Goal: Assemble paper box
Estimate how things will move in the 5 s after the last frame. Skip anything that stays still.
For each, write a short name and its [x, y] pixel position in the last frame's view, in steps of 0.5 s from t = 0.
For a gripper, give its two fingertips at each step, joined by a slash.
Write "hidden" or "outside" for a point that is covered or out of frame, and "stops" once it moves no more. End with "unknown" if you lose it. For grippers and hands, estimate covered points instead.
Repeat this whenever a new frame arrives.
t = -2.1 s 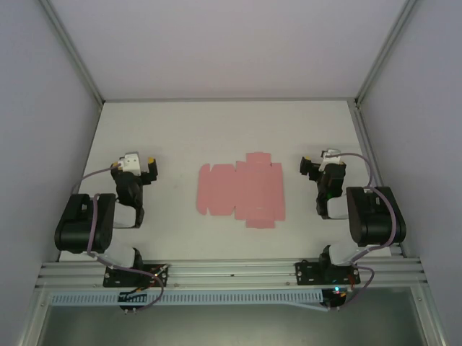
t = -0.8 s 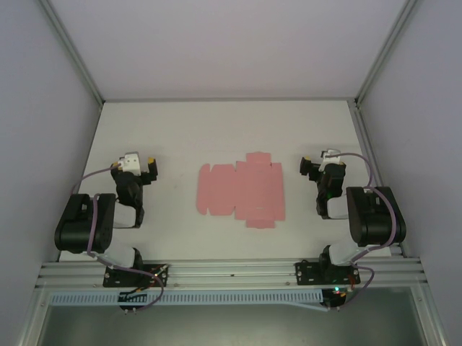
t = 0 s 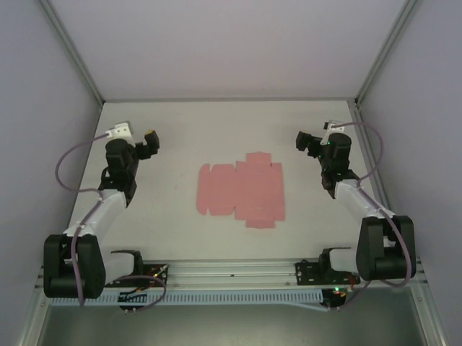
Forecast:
pink paper box: [243, 190] [243, 190] [245, 191] [247, 191] [247, 190] [246, 174] [238, 159] [240, 155] [239, 161] [233, 172] [228, 183]
robot's left gripper: [123, 137]/[149, 130] [179, 166]/[199, 164] [194, 177]/[211, 175] [207, 179]/[219, 178] [215, 177]/[215, 177] [213, 159]/[213, 159] [211, 150]/[211, 150] [209, 151]/[209, 151] [208, 150]/[208, 150] [182, 147]/[203, 150] [169, 136]/[194, 135]
robot's right gripper: [303, 133]/[327, 137] [266, 166]/[288, 168] [266, 176]/[283, 179] [269, 176]/[283, 180] [268, 174]/[283, 179] [277, 160]/[296, 165] [273, 170]/[286, 169] [272, 167]/[283, 163] [275, 161]/[276, 160] [267, 168]/[267, 168] [261, 171]/[261, 171]

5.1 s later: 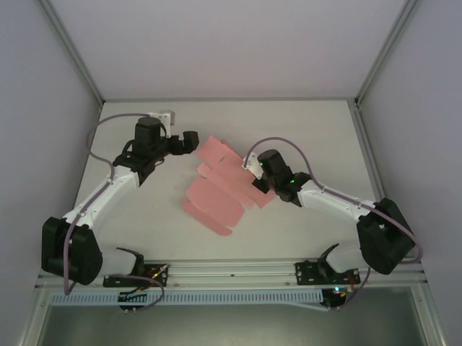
pink paper box: [227, 185] [226, 190] [225, 188] [226, 185] [225, 180] [223, 176] [225, 176] [228, 177] [227, 180] [234, 176] [230, 180]
robot's left gripper: [169, 134]/[193, 133] [180, 134]/[201, 135] [195, 143]/[214, 150] [199, 145]/[220, 149] [163, 147]/[185, 145] [167, 167]/[185, 162] [189, 162]/[204, 163] [190, 160]/[210, 164] [159, 143]/[181, 144] stops
robot's right gripper: [258, 170]/[258, 170] [250, 164]/[250, 164] [249, 162]/[249, 162] [250, 165]/[250, 164] [250, 159]/[251, 159] [250, 158]/[250, 158] [249, 158]/[249, 158] [252, 160]/[252, 160] [251, 159]/[251, 159] [248, 153]/[248, 153] [241, 156]/[241, 156]

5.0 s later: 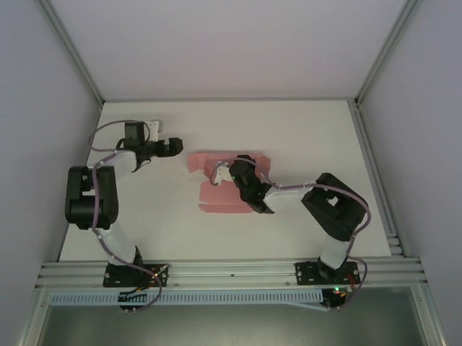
pink paper box: [230, 180] [231, 180] [233, 182] [234, 182] [234, 184] [233, 184] [233, 183] [229, 182] [226, 182] [222, 179] [220, 178]
robot's left gripper: [160, 143]/[180, 142] [180, 155]/[193, 156] [198, 169]/[204, 171] [207, 168]/[214, 172] [212, 164]/[216, 166] [212, 161]/[212, 161] [211, 161]/[211, 161] [207, 162]/[207, 162] [203, 153]/[203, 154] [200, 158]/[200, 158] [196, 153]/[196, 153]
robot's right gripper: [241, 156]/[241, 156] [241, 157]/[241, 156] [242, 158]/[242, 157] [243, 158]/[243, 158] [243, 159]/[243, 159] [244, 161]/[244, 161] [242, 161]/[242, 161] [240, 162]/[252, 147] [258, 144]/[285, 131] [248, 164]/[267, 151] [250, 176]/[269, 163]

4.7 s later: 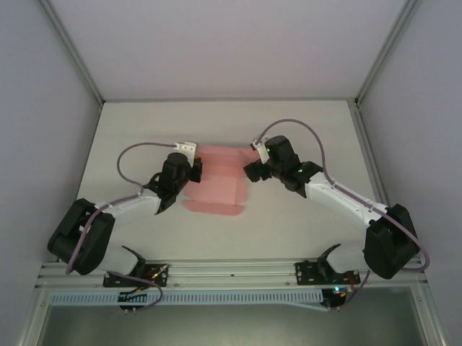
pink paper box: [219, 178] [220, 179] [221, 179] [222, 175] [224, 168] [224, 165] [224, 166] [224, 167] [222, 167] stops
robot's left gripper: [196, 156]/[196, 156] [198, 154]/[198, 154] [199, 156]/[199, 156] [201, 155]/[201, 155] [201, 151]/[201, 151] [197, 143]/[197, 143] stops
robot's right gripper: [248, 166]/[268, 153] [251, 170]/[271, 157] [248, 154]/[272, 140] [237, 151]/[260, 143] [250, 149]/[273, 146] [262, 165]/[287, 166] [259, 165]/[284, 165] [248, 154]/[272, 152] [240, 154]/[263, 151] stops

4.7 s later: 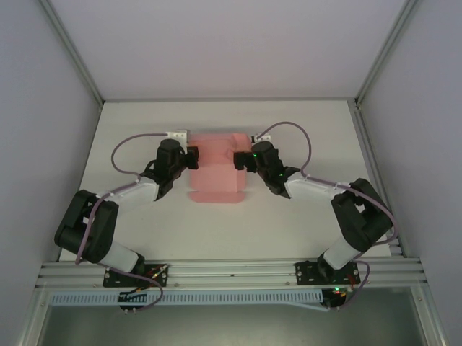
pink paper box: [219, 167] [220, 169] [220, 170] [220, 172] [215, 174] [214, 173] [215, 174] [215, 173] [220, 170] [225, 166] [229, 164]
robot's right gripper: [238, 154]/[262, 152] [245, 158]/[269, 154] [271, 148]/[296, 149] [268, 142]/[287, 144] [237, 158]/[253, 154] [236, 153]/[254, 149] [247, 158]/[264, 151] [233, 160]/[245, 153] [226, 156]/[237, 149] [242, 142]/[242, 141] [246, 138]/[247, 138]

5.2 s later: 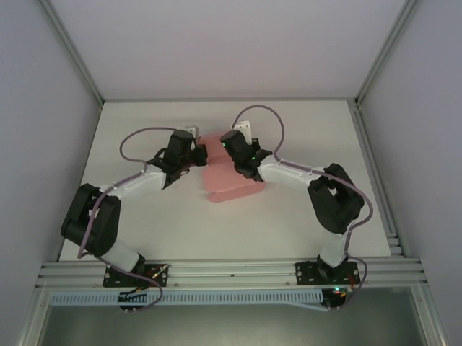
pink paper box: [230, 164] [225, 166] [216, 179] [212, 194] [217, 183] [220, 179] [223, 180] [223, 180] [223, 180] [220, 174] [224, 167]
robot's left gripper: [202, 148]/[202, 148] [199, 147]/[199, 147] [203, 147]/[203, 147] [220, 168]/[220, 168] [230, 166]/[230, 166] [231, 162]/[231, 164] [231, 145]/[237, 162] [183, 113]/[210, 125] [135, 153]/[162, 148] stops
robot's right gripper: [246, 141]/[247, 141] [229, 146]/[252, 140] [255, 137]/[281, 138] [279, 155]/[304, 160] [284, 158]/[310, 163] [287, 158]/[312, 164] [286, 159]/[311, 164] [249, 158]/[265, 143] [224, 169]/[228, 152] [228, 165]/[229, 160] [247, 168]/[247, 168]

